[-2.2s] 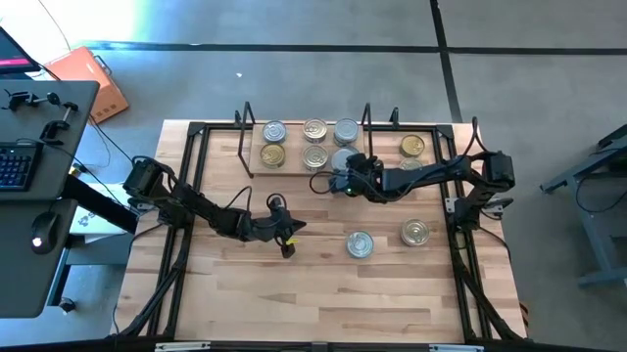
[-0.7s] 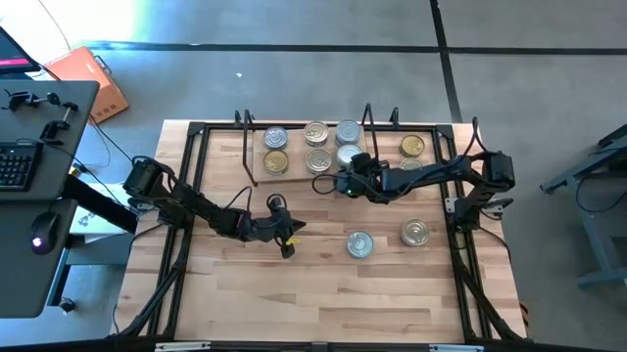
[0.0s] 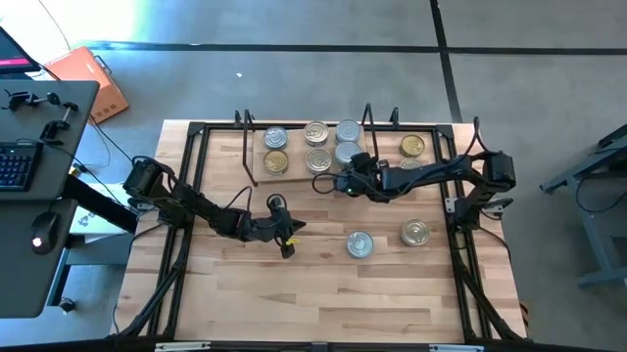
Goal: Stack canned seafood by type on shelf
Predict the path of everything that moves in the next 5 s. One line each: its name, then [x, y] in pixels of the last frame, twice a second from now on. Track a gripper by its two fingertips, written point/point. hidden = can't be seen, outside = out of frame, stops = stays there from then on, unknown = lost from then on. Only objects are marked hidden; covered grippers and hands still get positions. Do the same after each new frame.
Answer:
robot's left gripper: [306, 224]/[306, 224] [306, 224]/[306, 224] [306, 224]/[306, 224] [306, 224]/[306, 224] [306, 224]/[306, 224] [305, 224]/[305, 224] [305, 226]/[305, 226] [305, 227]/[305, 227] [305, 227]/[305, 227] [304, 231]/[304, 231] [294, 236]/[294, 236]
robot's right gripper: [346, 166]/[357, 164] [339, 174]/[348, 170] [341, 156]/[348, 152] [350, 161]/[355, 158] [352, 161]/[357, 159] [346, 169]/[350, 166] [359, 217]/[361, 212] [354, 213]/[357, 209] [356, 179]/[356, 179] [350, 173]/[350, 172] [351, 183]/[351, 183]

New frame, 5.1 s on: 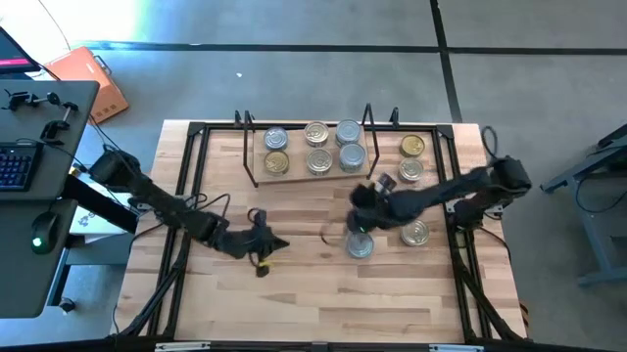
blue-grey can: [360, 244] [360, 244] [360, 244] [345, 242] [319, 234] [306, 233] [300, 237] [298, 239] [300, 236] [304, 238] [290, 195]
robot's left gripper: [290, 243]/[290, 243] [289, 253]/[289, 253] [298, 251]/[298, 251] [301, 249]/[301, 249] [293, 252]/[293, 252] [274, 246]/[274, 246] [280, 245]/[280, 245] [290, 242]/[290, 242] [290, 242]/[290, 242] [276, 244]/[276, 244] [262, 246]/[262, 246]
robot's right gripper: [358, 192]/[358, 192] [381, 254]/[385, 243] [377, 264]/[380, 240] [350, 255]/[356, 233] [320, 247]/[325, 226] [311, 244]/[314, 221] [309, 249]/[310, 225] [302, 250]/[302, 227] [302, 248]/[303, 227] [309, 250]/[312, 229] [286, 223]/[288, 201]

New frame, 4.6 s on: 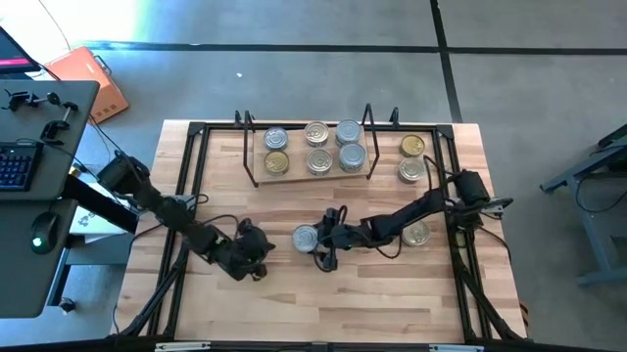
blue-grey can: [306, 239] [287, 184] [272, 140] [275, 137] stops
robot's left gripper: [275, 246]/[275, 246] [261, 246]/[261, 246] [262, 242]/[262, 242] [274, 216]/[274, 216] [271, 157]/[271, 157] [270, 158]/[270, 158] [270, 159]/[270, 159] [270, 159]/[270, 159] [268, 162]/[268, 162] [275, 197]/[275, 197] [305, 252]/[305, 252]
robot's right gripper: [308, 250]/[310, 228] [283, 206]/[286, 185] [272, 144]/[282, 128] [275, 147]/[284, 131] [278, 145]/[288, 130] [277, 146]/[289, 128] [280, 149]/[290, 131] [282, 146]/[292, 129] [299, 154]/[306, 132] [321, 203]/[325, 177] [383, 211]/[397, 191]

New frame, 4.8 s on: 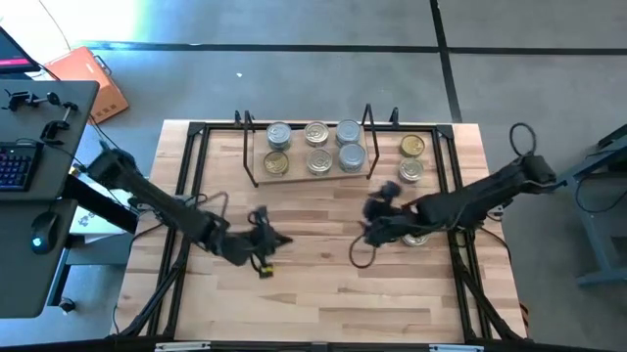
silver can with blue label: [410, 170] hidden hidden hidden [399, 205] [399, 204] hidden hidden hidden hidden hidden
robot's left gripper: [292, 236]/[292, 236] [315, 254]/[315, 254] [305, 267]/[305, 267] [297, 283]/[297, 283] [283, 243]/[283, 243] [263, 187]/[263, 187] [260, 173]/[260, 173] [267, 188]/[267, 188] [269, 198]/[269, 198] [270, 199]/[270, 199] [275, 205]/[275, 205]
robot's right gripper: [357, 218]/[367, 195] [401, 189]/[413, 176] [409, 178]/[411, 177] [384, 215]/[385, 215] [363, 227]/[363, 227] [362, 215]/[362, 215] [362, 205]/[363, 204] [387, 209]/[389, 192] [416, 208]/[402, 194] [410, 211]/[396, 200] [355, 211]/[354, 200]

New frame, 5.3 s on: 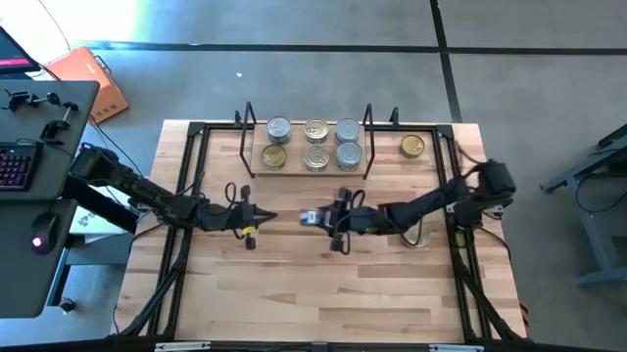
silver can with blue label: [311, 217] [305, 217] [304, 217] [298, 218] [289, 220] [287, 219] [288, 216] [295, 195] [302, 168] [307, 139] [311, 129]
robot's left gripper: [277, 214]/[277, 214] [287, 208]/[287, 228] [304, 205]/[304, 224] [299, 211]/[298, 222] [286, 214]/[284, 226] [284, 210]/[283, 223] [286, 207]/[285, 219] [286, 206]/[286, 218] [284, 199]/[287, 221] [284, 206]/[286, 228] [284, 206]/[286, 228]
robot's right gripper: [315, 221]/[317, 209] [308, 222]/[311, 211] [306, 222]/[308, 210] [307, 225]/[311, 206] [300, 227]/[304, 204] [297, 229]/[299, 206] [294, 225]/[299, 202] [292, 220]/[294, 207] [305, 168]/[308, 157] [316, 132]/[318, 122] [316, 131]/[318, 121]

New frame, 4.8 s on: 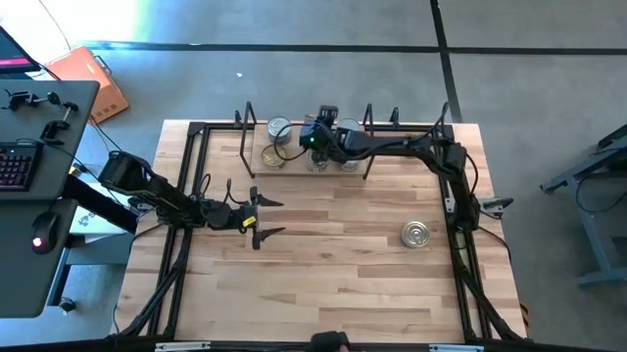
silver pull-tab can: [415, 235] [415, 235] [415, 235] [415, 235] [415, 235] [415, 235] [411, 239] [407, 243] stops
robot's right gripper: [316, 129]/[318, 119] [317, 133]/[319, 122] [315, 139]/[316, 127] [312, 140]/[314, 131] [339, 209]/[339, 203] [402, 208]/[403, 205] [418, 227]/[418, 227] [384, 240]/[384, 240] [394, 193]/[394, 193] [407, 152]/[407, 152] [414, 144]/[414, 144]

